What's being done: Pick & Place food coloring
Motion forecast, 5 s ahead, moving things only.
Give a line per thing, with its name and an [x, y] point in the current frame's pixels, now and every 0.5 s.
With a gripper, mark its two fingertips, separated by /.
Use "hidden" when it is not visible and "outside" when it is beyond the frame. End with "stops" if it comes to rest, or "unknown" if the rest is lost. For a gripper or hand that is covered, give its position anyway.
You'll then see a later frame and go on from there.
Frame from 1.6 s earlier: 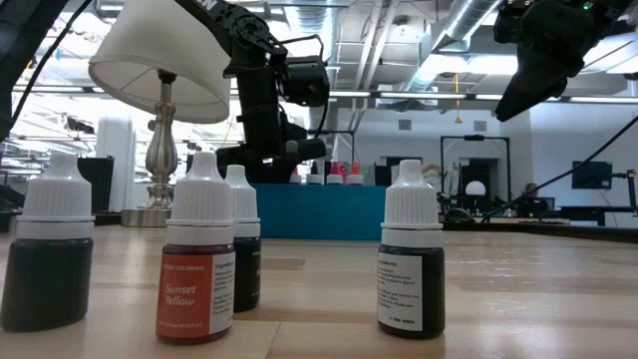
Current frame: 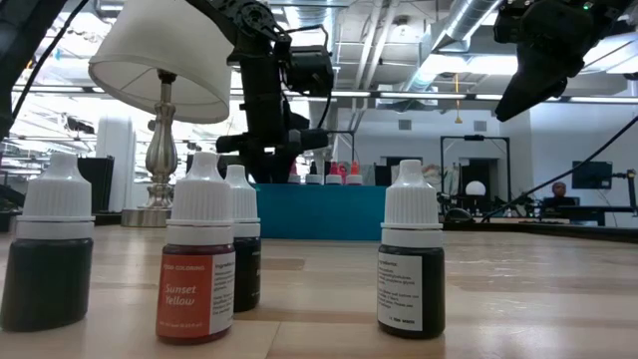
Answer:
robot's left gripper: [266, 194]/[277, 195] [273, 158]/[284, 159] [316, 70]/[321, 66] [335, 45]/[338, 38] outside [346, 5]/outside [234, 28]/[235, 7] [215, 36]/[213, 16] [210, 46]/[207, 28] stops
robot's right gripper: [498, 115]/[499, 120] [499, 116]/[500, 121] [560, 100]/[543, 110] outside outside outside outside outside outside outside outside

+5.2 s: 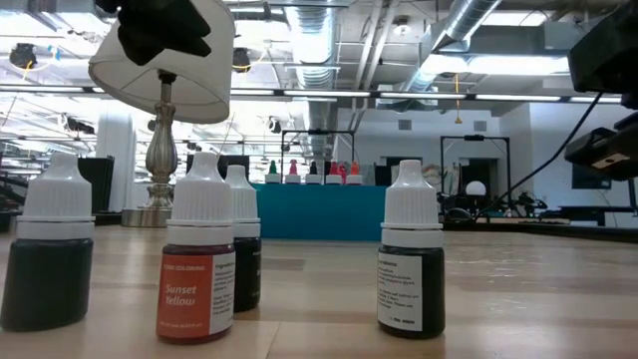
white-capped dark dropper bottle: hidden hidden hidden [520, 137] [412, 117] [388, 153] hidden hidden hidden hidden hidden
robot's left gripper: [208, 51]/[207, 34] [206, 55]/[204, 39] [207, 56]/[206, 40] [208, 56]/[208, 40] [214, 53]/[216, 36] [222, 47]/[227, 32] [222, 48]/[227, 33] [222, 50]/[227, 36] stops
robot's right gripper: outside outside outside [502, 114]/[497, 118] [412, 102]/[411, 105] [381, 154]/[382, 154] [374, 186]/[375, 186] [372, 198]/[374, 198] [372, 198]/[374, 198] [370, 213]/[372, 213] [371, 213]/[374, 213]

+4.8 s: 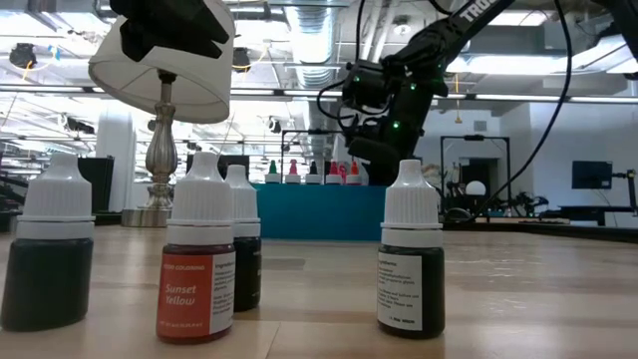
robot's left gripper: [221, 53]/[226, 41] [221, 53]/[226, 41] [221, 53]/[226, 40] [204, 50]/[204, 30] outside [156, 26]/outside [136, 125]/[84, 83] [108, 203]/[41, 182] [113, 222]/[41, 210] [112, 231]/[42, 219] [96, 236]/[30, 223]
robot's right gripper: [370, 212]/[373, 213] [370, 212]/[375, 213] [366, 200]/[373, 201] [392, 120]/[393, 125] [488, 46]/[475, 58] outside/[610, 66] outside outside outside/[634, 93] outside/[627, 94] outside/[627, 94]

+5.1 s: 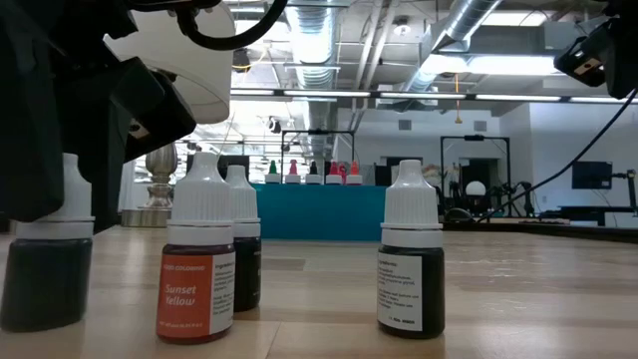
dark green food coloring bottle: [50, 244] [46, 242] [191, 138] [263, 127] [276, 147] [284, 175] hidden hidden hidden hidden [302, 187]
robot's left gripper: [91, 235]/[37, 224] [86, 232]/[52, 224] [212, 119]/[211, 113] [264, 119]/[267, 117] [282, 135]/[287, 134] [276, 164]/[279, 164] [284, 193]/[288, 193] [278, 195]/[282, 195] [279, 194]/[284, 194] [288, 190]/[293, 188] [289, 188]/[295, 187]
robot's right gripper: outside/[627, 94] outside/[625, 94] outside/[625, 94] outside/[615, 90] [627, 74]/[599, 90] [599, 77]/[576, 90] [595, 78]/[573, 91] [594, 78]/[573, 91] [593, 79]/[572, 91] stops

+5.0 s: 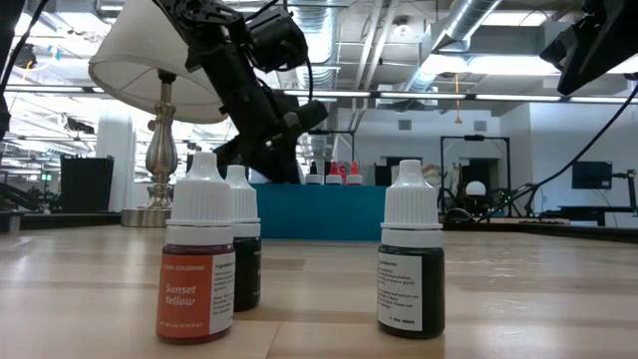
robot's left gripper: [290, 188]/[296, 186] [283, 209]/[289, 208] [281, 212]/[286, 212] [279, 213]/[288, 213] [279, 213]/[287, 212] [279, 213]/[288, 213] [276, 214]/[293, 213] [275, 214]/[294, 213] [298, 182]/[315, 180] [360, 72]/[369, 56] [309, 9]/outside
robot's right gripper: [588, 79]/[568, 91] [588, 79]/[568, 92] [588, 80]/[568, 92] [588, 80]/[568, 92] [588, 80]/[568, 92] [588, 80]/[568, 92] [588, 80]/[568, 92] [588, 80]/[568, 92] [591, 85]/[571, 96] [601, 83]/[579, 96] outside/[606, 65]

